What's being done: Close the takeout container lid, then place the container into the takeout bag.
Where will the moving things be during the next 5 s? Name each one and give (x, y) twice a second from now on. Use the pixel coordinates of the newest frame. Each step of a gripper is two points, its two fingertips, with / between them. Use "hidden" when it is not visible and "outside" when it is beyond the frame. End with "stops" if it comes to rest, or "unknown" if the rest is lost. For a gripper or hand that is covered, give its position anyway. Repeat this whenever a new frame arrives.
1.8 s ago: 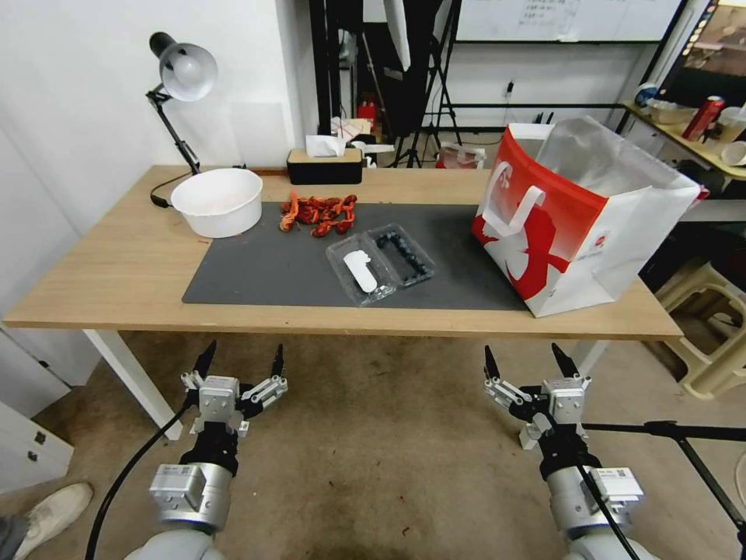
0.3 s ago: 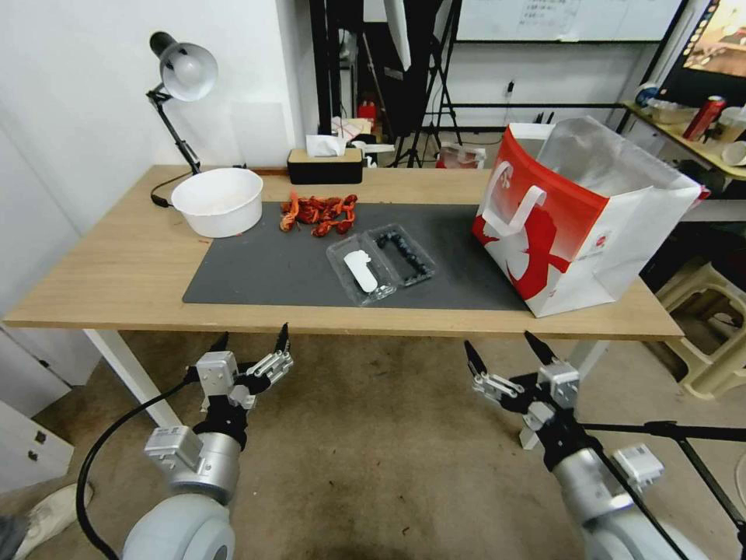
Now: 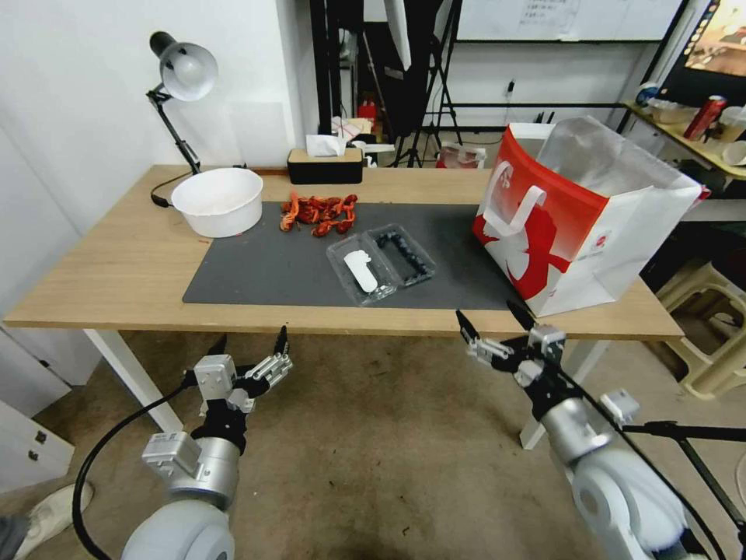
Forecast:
robot's right gripper: (508, 304)/(459, 315) (476, 272)/(432, 273) (476, 261)/(432, 259) (476, 256)/(431, 257) (476, 258)/(432, 258) (475, 261)/(431, 261) (479, 264)/(434, 263) (476, 270)/(431, 268) (472, 274)/(427, 272) (467, 277)/(422, 275) (465, 276)/(419, 274)

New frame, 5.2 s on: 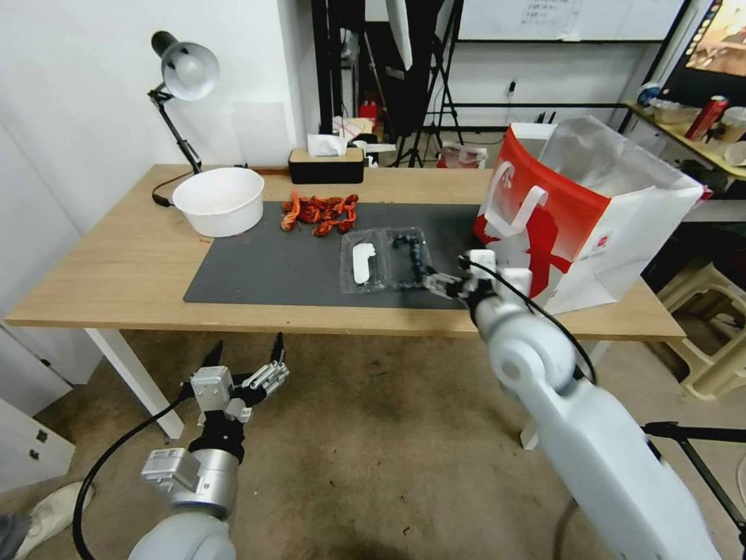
robot's left gripper: (224, 343)/(281, 335) (242, 339)/(296, 331) (284, 318)/(321, 296) (342, 305)/(358, 269) (380, 292)/(393, 253) (391, 292)/(406, 253) (391, 292)/(406, 255) (377, 291)/(391, 254) (371, 285)/(382, 247) (370, 273)/(379, 235) (369, 257)/(379, 220)
robot's right gripper: (475, 268)/(427, 268) (508, 252)/(456, 261) (504, 283)/(452, 293) (517, 297)/(463, 307) (520, 302)/(465, 311) (521, 301)/(466, 310) (521, 301)/(466, 310) (516, 301)/(462, 310) (515, 303)/(461, 312) stops

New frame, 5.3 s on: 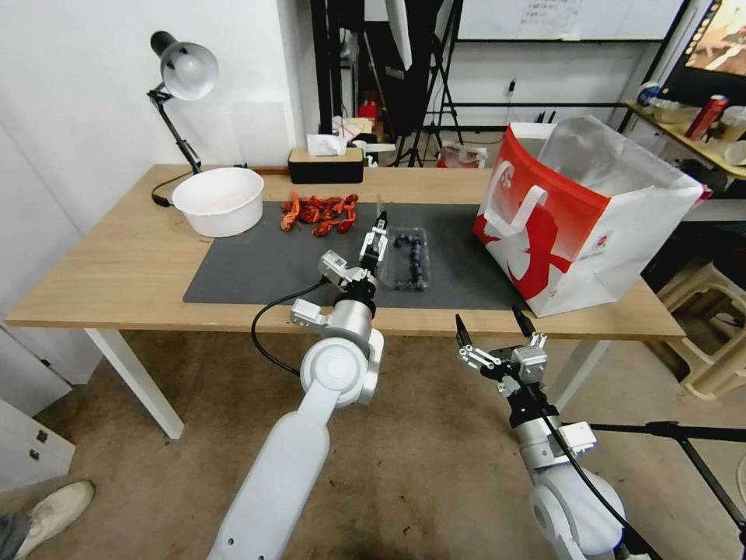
robot's left gripper: (376, 249)/(387, 214) (393, 249)/(410, 217) (414, 251)/(436, 221) (417, 257)/(430, 243) (421, 267)/(421, 267) (417, 271)/(417, 271) (415, 271)/(415, 271) (413, 271)/(413, 271) (409, 271)/(409, 271) stops
robot's right gripper: (512, 307)/(458, 317) (513, 308)/(459, 318) (511, 308)/(457, 317) (506, 308)/(452, 318) (504, 304)/(451, 314) (509, 279)/(463, 279) (480, 259)/(454, 238) (455, 249)/(429, 224) (436, 257)/(406, 236) (426, 262)/(401, 243) (414, 262)/(403, 254)

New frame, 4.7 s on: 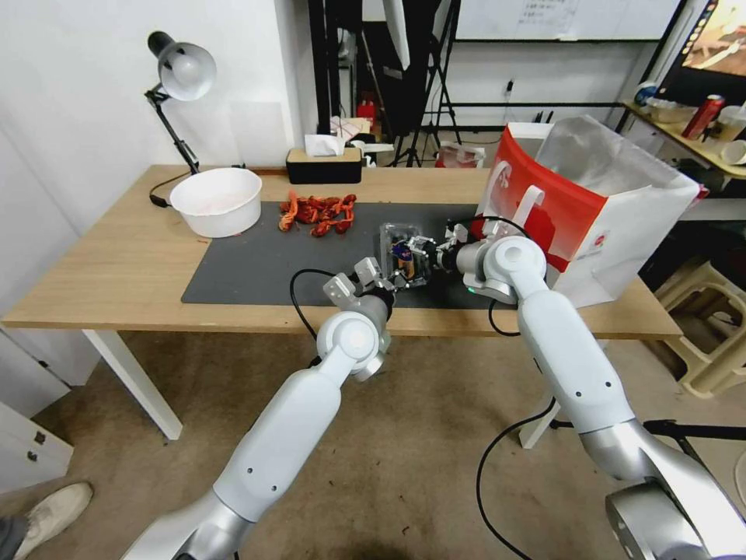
clear plastic clamshell container: (403, 254) (401, 255) (400, 255) (408, 244) (430, 182) (486, 99) (551, 70) (561, 112) (542, 130) (537, 153) (540, 154)
robot's left gripper: (406, 271)/(406, 271) (403, 269)/(403, 269) (382, 264)/(382, 264) (318, 290)/(338, 286) (284, 315)/(329, 309) (273, 319)/(319, 312) (274, 324)/(321, 318) stops
robot's right gripper: (421, 262)/(401, 246) (409, 261)/(405, 258) (409, 257)/(406, 255) (414, 237)/(413, 237) (436, 188)/(436, 188) (487, 86)/(487, 85) (591, 39)/(591, 39) (572, 110)/(572, 110) (575, 121)/(564, 116) (591, 129)/(555, 112) (600, 101)/(552, 81)

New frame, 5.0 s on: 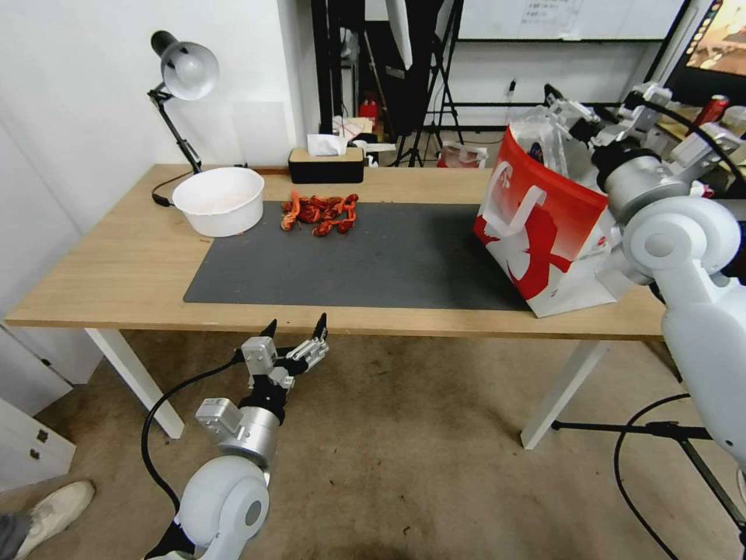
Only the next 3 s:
robot's left gripper: (279, 322)/(326, 316) (280, 321)/(326, 316) (270, 322)/(318, 317) (265, 327)/(315, 327) (263, 332)/(314, 334) (262, 339)/(312, 342) unknown
robot's right gripper: (600, 101)/(552, 81) (563, 115)/(509, 118) (533, 195)/(480, 202) (527, 285)/(472, 290) (523, 325)/(469, 326) (517, 340)/(466, 338) unknown

